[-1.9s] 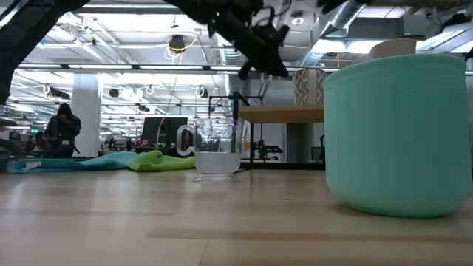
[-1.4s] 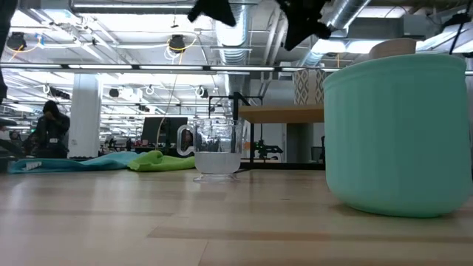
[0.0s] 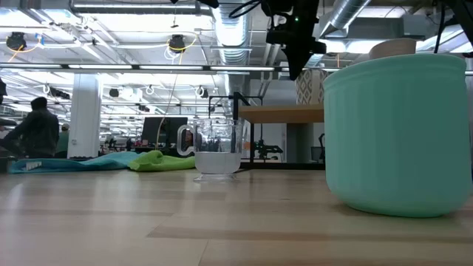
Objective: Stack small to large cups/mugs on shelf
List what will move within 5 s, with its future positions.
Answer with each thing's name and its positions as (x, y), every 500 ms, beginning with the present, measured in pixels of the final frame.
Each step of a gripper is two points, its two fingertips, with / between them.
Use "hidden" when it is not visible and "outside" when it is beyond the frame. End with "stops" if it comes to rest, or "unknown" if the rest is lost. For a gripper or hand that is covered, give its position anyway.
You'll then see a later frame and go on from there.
white diamond-patterned mug: (314, 87) (316, 87) (319, 87) (319, 87) (322, 87) (326, 88) (329, 88) stops
robot's left gripper: (218, 9)/(218, 9) (218, 9)/(218, 9) (218, 9)/(218, 9) (219, 8)/(219, 8) (219, 7)/(219, 7) (219, 7)/(219, 7) (219, 7)/(219, 7) (217, 9)/(217, 9) outside outside (294, 100)/(324, 84)
robot's right gripper: (292, 79)/(293, 79) (302, 80)/(303, 80) (286, 76)/(286, 76) (295, 79)/(295, 79) (299, 80)/(300, 80) (306, 81)/(306, 81) (311, 82)/(312, 82) (308, 55)/(308, 55) outside outside outside

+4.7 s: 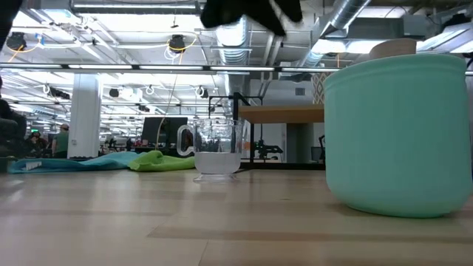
mint green mug: (398, 135) (398, 135) (416, 134) (427, 134) (427, 134) (407, 133) (402, 115) hidden (251, 3) (245, 1) (238, 0)
robot's left gripper: (284, 36)/(296, 24) (300, 115)/(330, 102) (314, 79)/(344, 57) (344, 86)/(374, 66) (336, 95)/(364, 77) (340, 112)/(367, 98) (346, 116)/(347, 115) outside outside outside outside

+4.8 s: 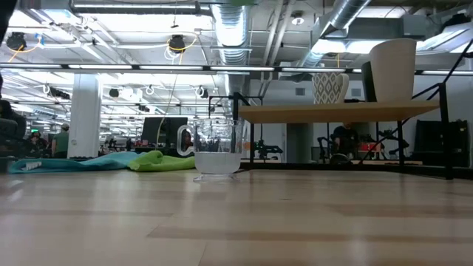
mint green mug: (238, 0) hidden hidden hidden hidden hidden hidden hidden hidden (275, 28) (275, 53)
robot's left gripper: outside outside outside outside outside outside outside outside outside (266, 29)/(266, 29) (262, 52)/(262, 52)

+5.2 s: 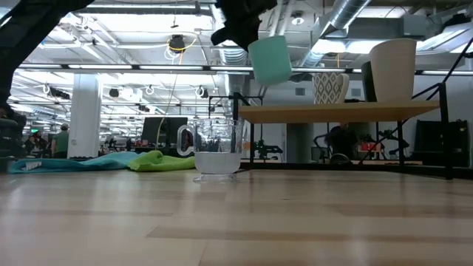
mint green mug: (271, 61) (264, 70) (262, 77) (265, 83) stops
robot's left gripper: (258, 58)/(258, 58) (252, 67)/(252, 67) (251, 73)/(251, 73) (253, 79)/(253, 79) stops

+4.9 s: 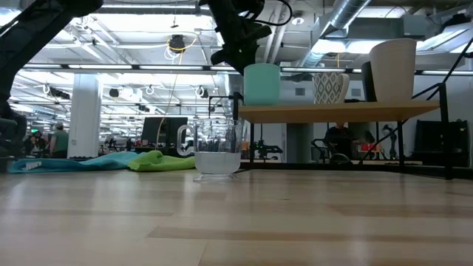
mint green mug: (262, 84) (262, 84) (262, 84) (262, 84) (263, 84) (276, 85) (287, 85) (289, 86) (292, 86) (296, 86) (300, 86)
robot's left gripper: (251, 80)/(254, 79) (256, 77)/(263, 74) (252, 40)/(260, 34) (214, 42)/(214, 42) (231, 76)/(231, 76) (256, 71)/(256, 71) (262, 62)/(262, 62) outside outside stops
robot's right gripper: outside outside outside outside outside outside outside (280, 27)/(282, 29) (249, 65)/(250, 66) (265, 78)/(265, 78) (285, 81)/(286, 81)

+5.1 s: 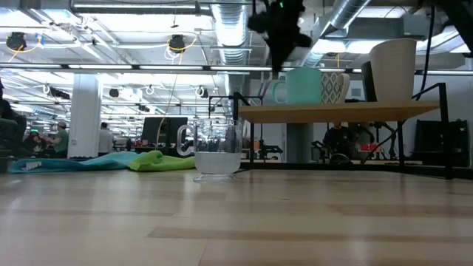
mint green mug: (300, 86) (300, 86) (306, 86) (319, 85) (323, 84) stops
robot's right gripper: (279, 76)/(279, 76) (274, 70)/(274, 70) (284, 79)/(284, 79) (295, 79)/(295, 79) (294, 77)/(294, 77) (293, 70)/(294, 70) (295, 69)/(295, 69) (296, 69)/(296, 68) (311, 29)/(311, 29) (330, 22)/(330, 22) (302, 66)/(302, 66)

